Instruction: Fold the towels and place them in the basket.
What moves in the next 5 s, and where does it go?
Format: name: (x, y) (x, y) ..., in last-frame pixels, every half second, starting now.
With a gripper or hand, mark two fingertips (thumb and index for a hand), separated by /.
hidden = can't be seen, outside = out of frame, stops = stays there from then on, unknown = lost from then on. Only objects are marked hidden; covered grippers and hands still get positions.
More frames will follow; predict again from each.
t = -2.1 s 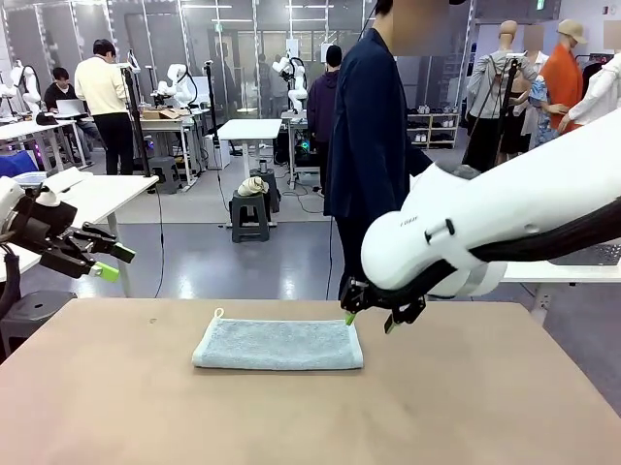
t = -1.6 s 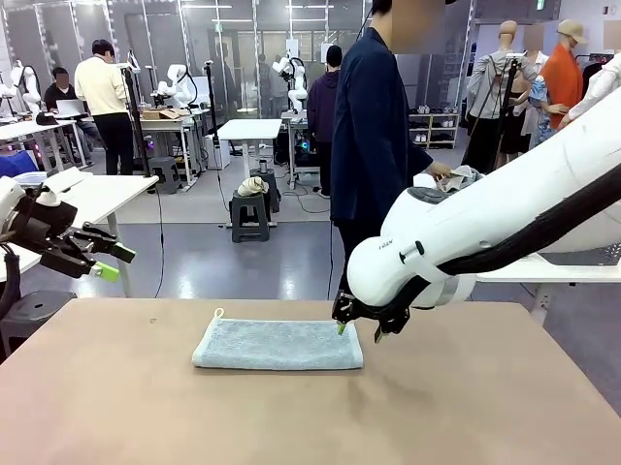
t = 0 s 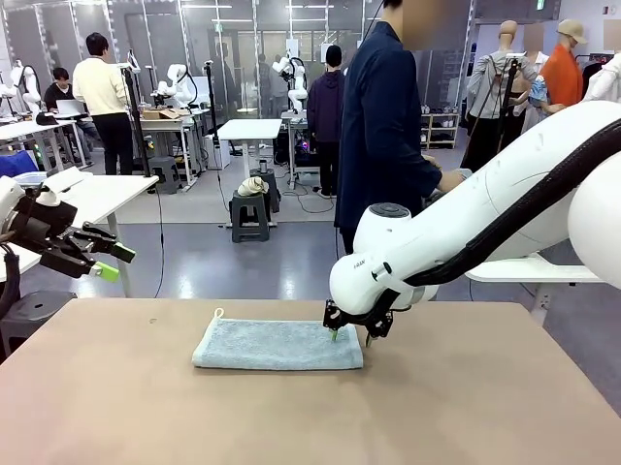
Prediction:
light blue towel: (278, 345) (278, 345) (278, 345) (279, 346) (292, 345) (310, 344) (311, 343) (313, 343) (308, 342) (299, 340) (298, 342)
hand on the left: (463, 176)/(464, 183) (441, 196)/(443, 203) (510, 137)/(517, 142) outside outside (441, 201)/(444, 208) outside outside outside outside outside
hand on the right: (433, 163)/(440, 166) outside (478, 124)/(489, 135) (461, 153)/(472, 158) outside outside outside outside outside outside outside
robot's right gripper: (366, 345)/(334, 338) (363, 346)/(335, 341) (358, 346)/(341, 344) (349, 345)/(348, 345) (353, 344)/(350, 343) (393, 336)/(391, 336) (407, 334)/(404, 334) (377, 307)/(375, 308) (315, 315)/(313, 315) (282, 314)/(279, 314) (281, 320)/(271, 319)

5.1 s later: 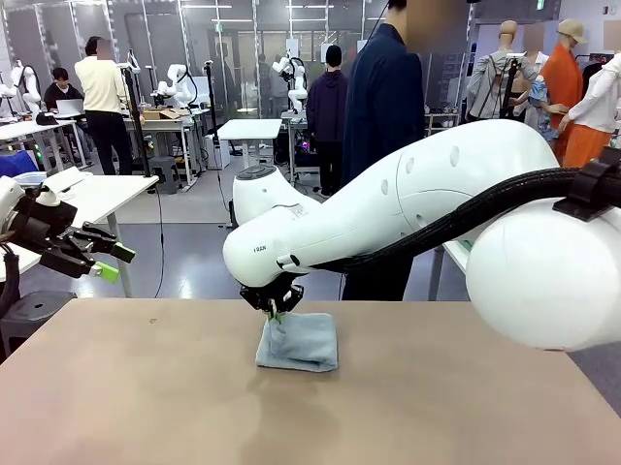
robot's right gripper: (282, 320)/(268, 319) (286, 315)/(255, 309) (318, 305)/(282, 300) (359, 311)/(323, 303) (359, 314)/(323, 305) (359, 314)/(323, 305) (359, 314)/(323, 305) (359, 328)/(324, 319) (352, 343)/(319, 333) (346, 347)/(314, 337) (334, 347)/(319, 343)

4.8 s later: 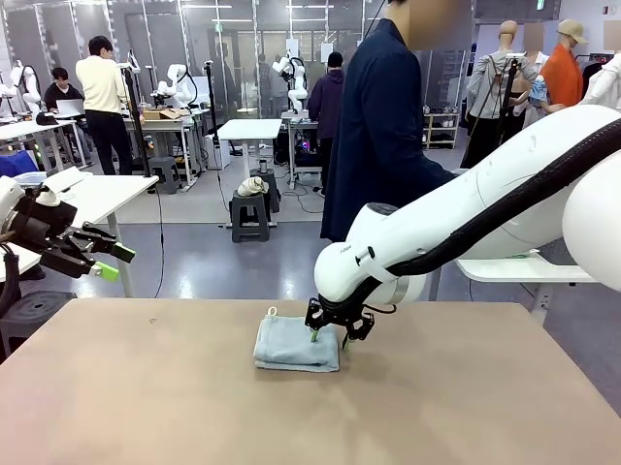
light blue towel: (297, 343) (298, 343) (299, 343) (306, 341) (340, 331) (420, 323) (476, 318) (481, 320) stops
green towel: hidden hidden hidden hidden (470, 185) (470, 185) (469, 179) (469, 162) (467, 142) (461, 129) (415, 169)
hand on the left: outside outside outside outside outside outside (399, 271)/(388, 274) (385, 252)/(375, 256) (383, 233)/(374, 238) (411, 208)/(404, 216) (388, 173)/(389, 186)
hand on the right: outside outside outside outside outside outside outside outside (465, 115)/(467, 125) outside (385, 156)/(394, 159)
robot's right gripper: (339, 347)/(316, 340) (330, 346)/(324, 344) (327, 343)/(325, 342) (327, 343)/(325, 343) (358, 328)/(356, 328) (463, 309)/(461, 309) (507, 312)/(505, 312) (514, 311)/(500, 310) (530, 298)/(501, 296) (545, 238)/(506, 233) (525, 223)/(477, 214)

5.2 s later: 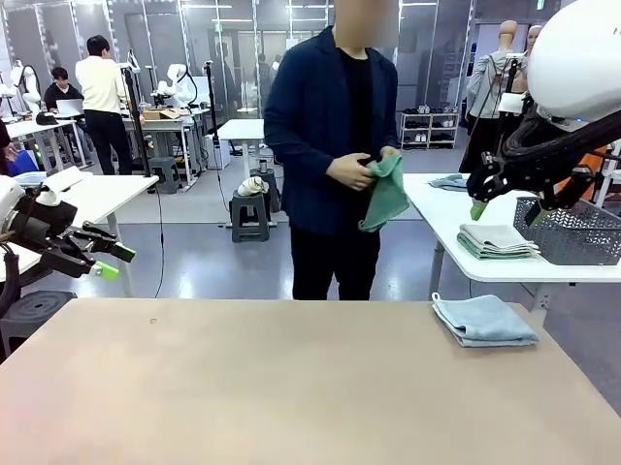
green towel: (386, 194) (320, 227) (304, 244) (304, 251) (291, 235) (280, 366) (273, 383) stops
hand on the left: (370, 157)/(376, 174) (314, 179)/(319, 191) (285, 211)/(288, 224) (247, 234)/(249, 248) (222, 191)/(222, 208) (213, 263)/(204, 285) (225, 316)/(219, 334) (253, 290)/(256, 305) (242, 283)/(244, 296) (226, 297)/(220, 309) (266, 297)/(260, 309)
hand on the right: (385, 156)/(394, 159) (324, 176)/(334, 185) (308, 193)/(312, 201) (327, 203)/(326, 214) (363, 205)/(357, 226) (363, 265)/(368, 293) (348, 316)/(346, 337) (356, 293)/(357, 311) (362, 272)/(364, 285) (360, 257)/(361, 266) (354, 252)/(355, 261)
robot's left gripper: (117, 277)/(132, 258) (117, 277)/(132, 258) (117, 277)/(132, 258) (117, 277)/(132, 258) (117, 277)/(132, 258) (117, 277)/(132, 258) (117, 277)/(132, 258) (117, 277)/(132, 258) (117, 277)/(132, 258) (118, 277)/(133, 258) (179, 288)/(192, 263)
robot's right gripper: (523, 225)/(474, 217) (523, 225)/(474, 217) (523, 225)/(475, 217) (523, 225)/(475, 217) (523, 225)/(475, 217) (523, 225)/(475, 217) (523, 225)/(475, 217) (523, 225)/(475, 217) (523, 225)/(475, 217) (521, 224)/(473, 217) (432, 218)/(389, 231)

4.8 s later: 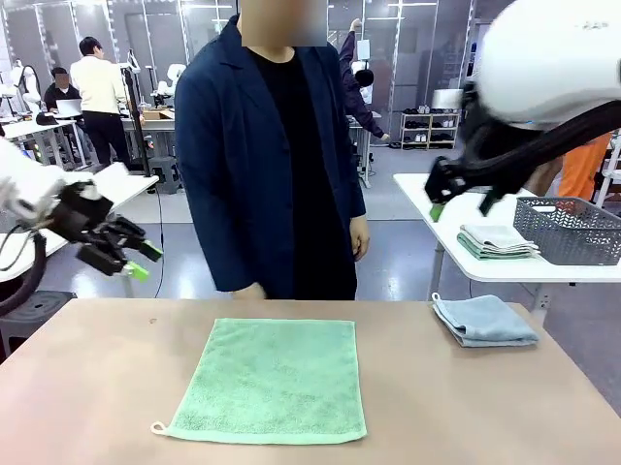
blue-gray towel: hidden (462, 184) hidden hidden (462, 184) (462, 184) (461, 185) (449, 189) (440, 192) (447, 186) (469, 168)
hand on the left: (264, 297)/(258, 309) (269, 297)/(264, 310) outside outside outside outside outside (429, 177)/(425, 185) (435, 172)/(431, 180) (450, 159)/(448, 168) (475, 139)/(476, 149)
hand on the right: (354, 252)/(355, 261) outside outside outside outside (424, 176)/(434, 176) (420, 181)/(430, 181) outside outside (433, 146)/(440, 148) (450, 126)/(455, 129)
robot's left gripper: (146, 278)/(159, 258) (210, 325)/(223, 296) (195, 357)/(205, 323) (188, 373)/(204, 337) (187, 374)/(203, 338) (180, 390)/(198, 352) (158, 434)/(179, 391) (159, 447)/(177, 402) (163, 452)/(181, 406) stops
robot's right gripper: (478, 215)/(433, 218) (380, 250)/(350, 276) (360, 325)/(359, 363) (358, 361)/(364, 400) (358, 361)/(364, 401) (355, 365)/(360, 406) (356, 392)/(358, 439) (352, 408)/(355, 454) (356, 409)/(360, 454) (354, 412)/(357, 457) (354, 415)/(355, 460)

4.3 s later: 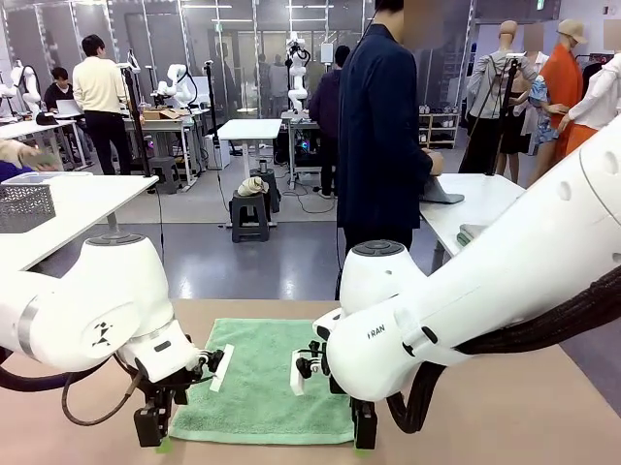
blue-gray towel: (438, 193) (460, 175) (482, 158) (505, 140) (478, 188) (464, 206) stops
hand on the left: (441, 168)/(437, 175) (465, 147)/(465, 156) (490, 127)/(493, 137) (515, 107)/(521, 118) (467, 179)/(466, 189) (453, 202)/(449, 212) (462, 194)/(457, 204) (483, 194)/(478, 203) (492, 201)/(490, 209) (483, 208)/(491, 214) (462, 209)/(465, 218)
hand on the right: (427, 154)/(434, 155) (443, 134)/(449, 137) (459, 113)/(464, 118) (475, 93)/(479, 100) outside outside (428, 165)/(435, 169) outside outside outside (440, 186)/(444, 190)
robot's left gripper: (164, 454)/(183, 408) (165, 454)/(185, 409) (165, 455)/(185, 410) (165, 458)/(185, 413) (170, 453)/(185, 417) (178, 441)/(185, 426) (181, 431)/(183, 429) (182, 428)/(183, 426) (182, 430)/(183, 427) (183, 423)/(184, 420) (184, 407)/(185, 404)
robot's right gripper: (355, 411)/(358, 456) (354, 413)/(356, 458) (356, 417)/(357, 463) (358, 419)/(359, 463) (357, 422)/(358, 460) (357, 428)/(357, 449) (356, 435)/(356, 438) (356, 433)/(356, 437) (356, 433)/(356, 437) (351, 417)/(351, 420) (349, 392)/(349, 396)

